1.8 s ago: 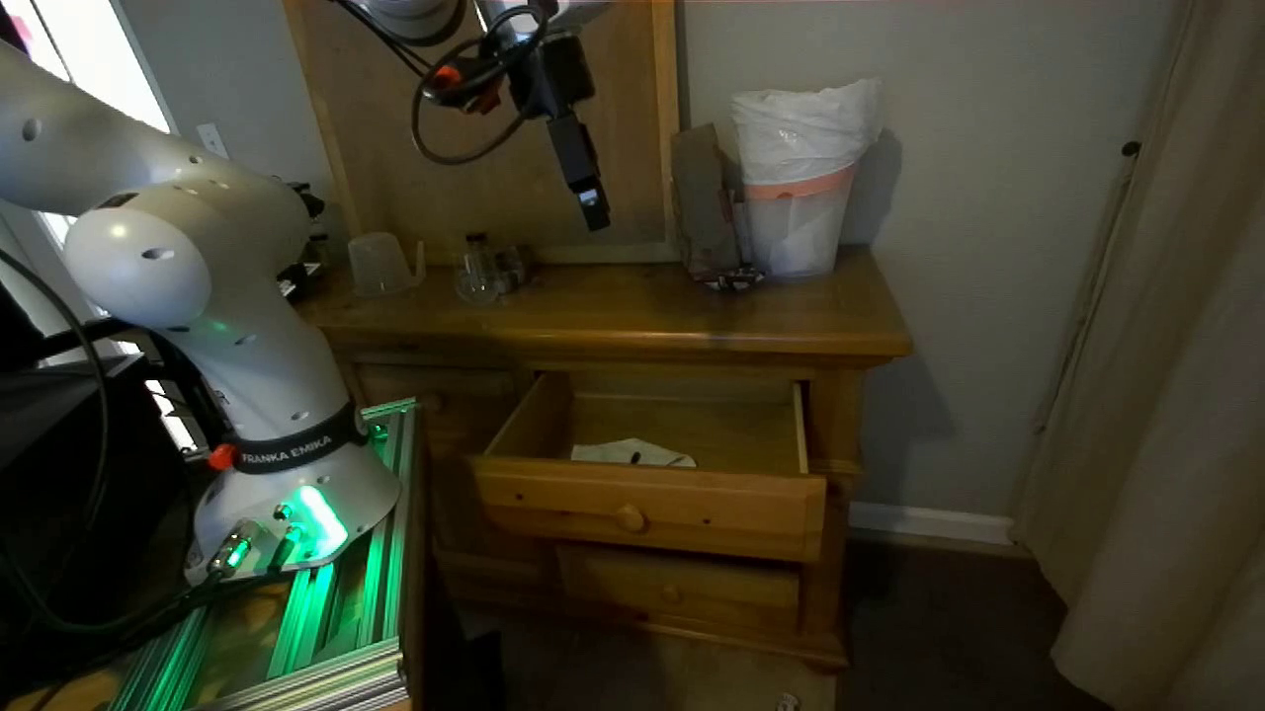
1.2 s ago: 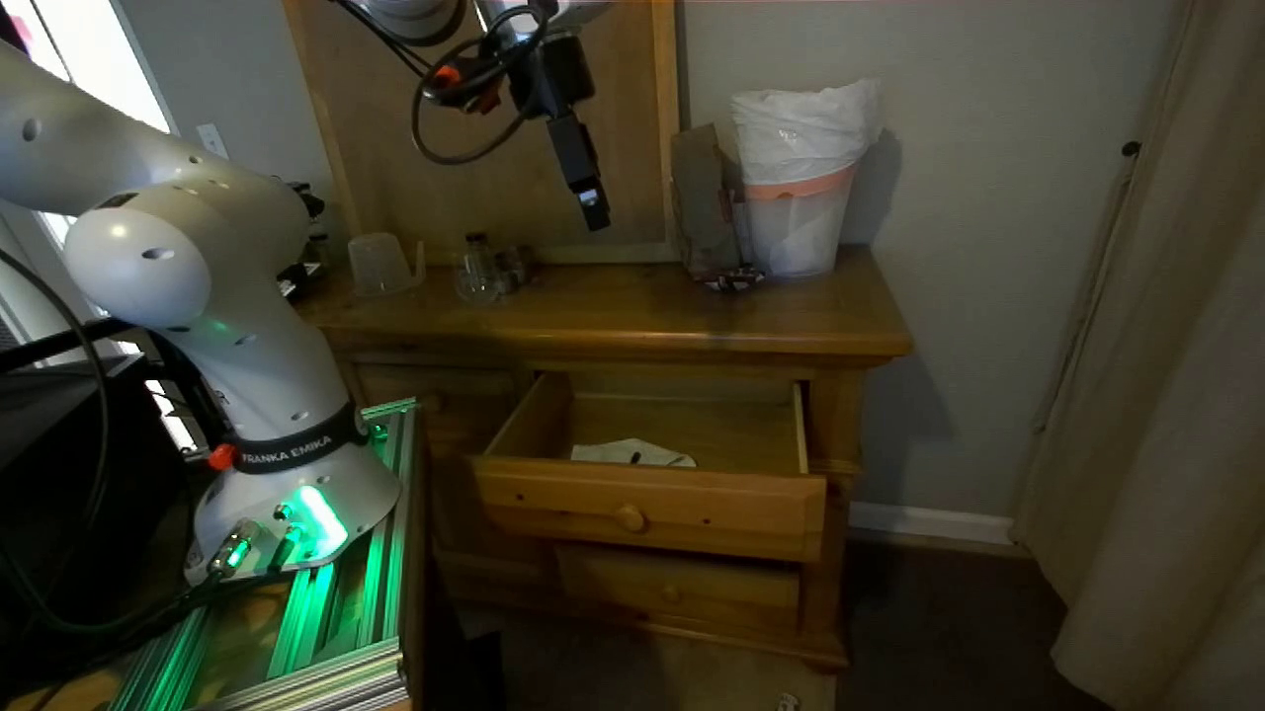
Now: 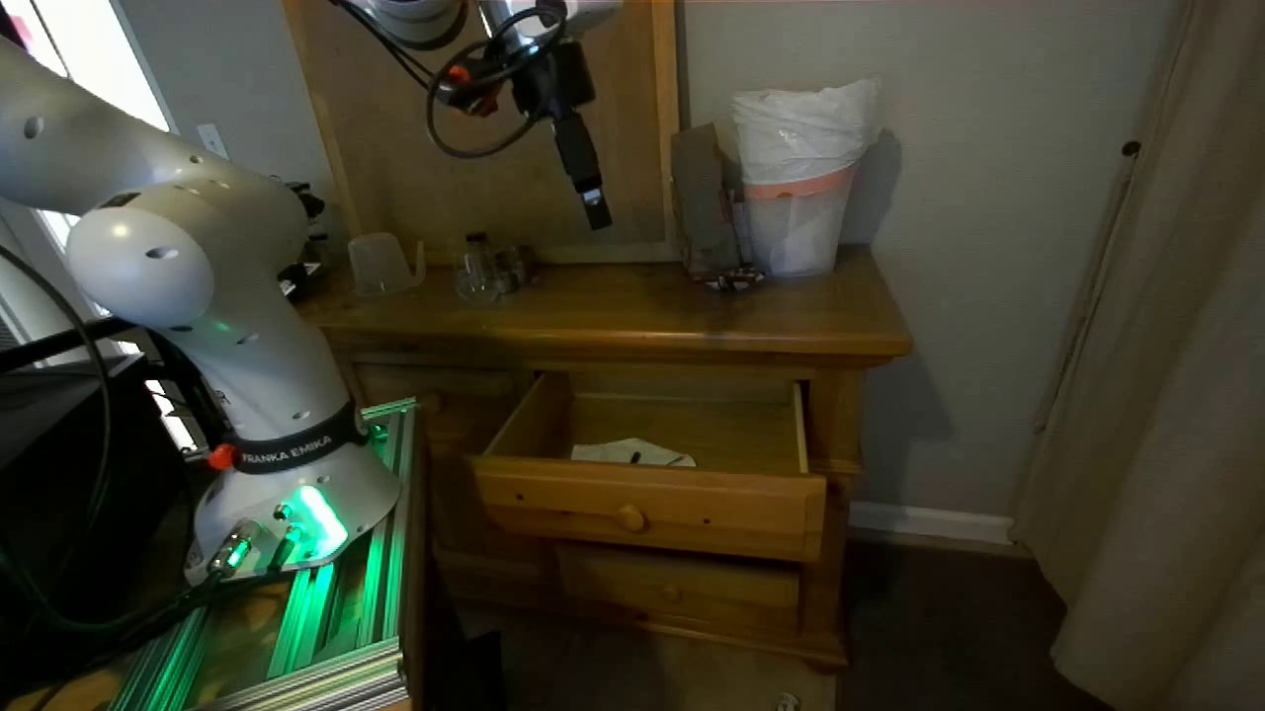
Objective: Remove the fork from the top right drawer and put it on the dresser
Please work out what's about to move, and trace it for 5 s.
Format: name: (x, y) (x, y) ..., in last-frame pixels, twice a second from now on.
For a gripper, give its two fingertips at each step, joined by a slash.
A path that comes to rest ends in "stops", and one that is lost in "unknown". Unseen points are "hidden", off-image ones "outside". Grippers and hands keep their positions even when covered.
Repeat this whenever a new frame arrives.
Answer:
gripper: (605, 224)/(602, 216) (627, 222)/(599, 224) (639, 255)/(595, 257) (646, 261)/(600, 264) (660, 303)/(606, 305) (654, 335)/(602, 339) (652, 350)/(600, 353) (641, 370)/(590, 370) (626, 404)/(576, 402) (626, 448)/(575, 444) (620, 456)/(571, 452)

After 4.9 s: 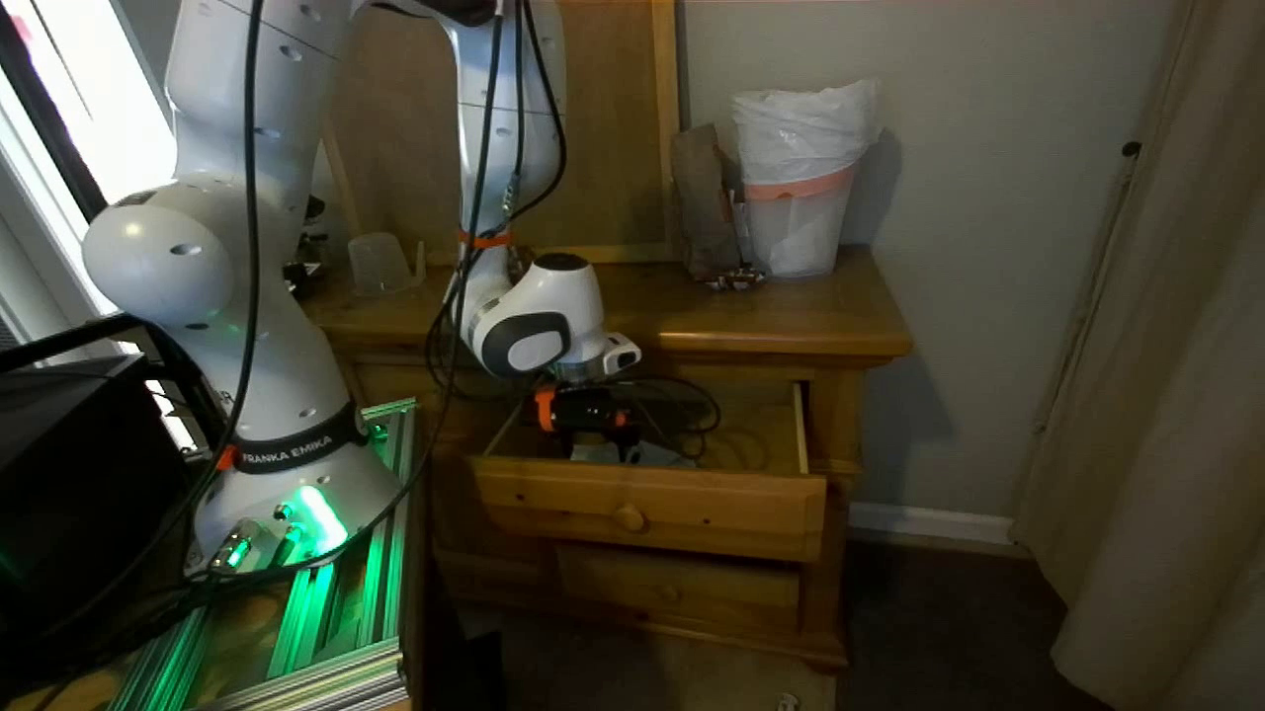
metal fork: (632, 462) (632, 462) (632, 462) (632, 462) hidden hidden hidden hidden (644, 415) (647, 372) (628, 318)
gripper: (622, 458)/(572, 453) (628, 457)/(579, 455) (643, 461)/(595, 460) (644, 474)/(605, 472) (636, 482)/(611, 481) (623, 486)/(619, 486) (631, 476)/(628, 476) (655, 443)/(651, 443) (655, 408)/(652, 407) (661, 366)/(658, 366) (633, 315)/(629, 315)

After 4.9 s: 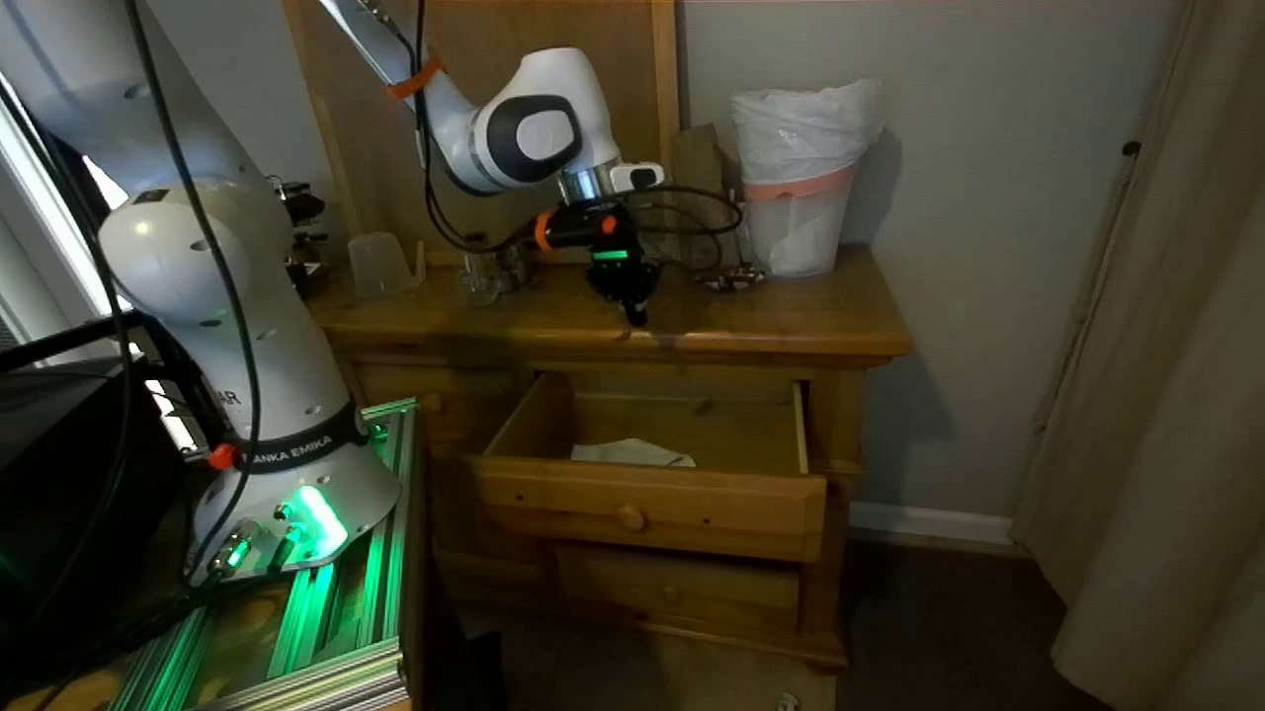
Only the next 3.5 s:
metal fork: (632, 326) (614, 298) (614, 307) stops
gripper: (644, 324)/(640, 324) (615, 290)/(612, 291) (613, 308)/(610, 309) (626, 305)/(612, 309) (645, 285)/(608, 297) (656, 262)/(606, 275) (629, 263)/(577, 265) (634, 237)/(582, 237)

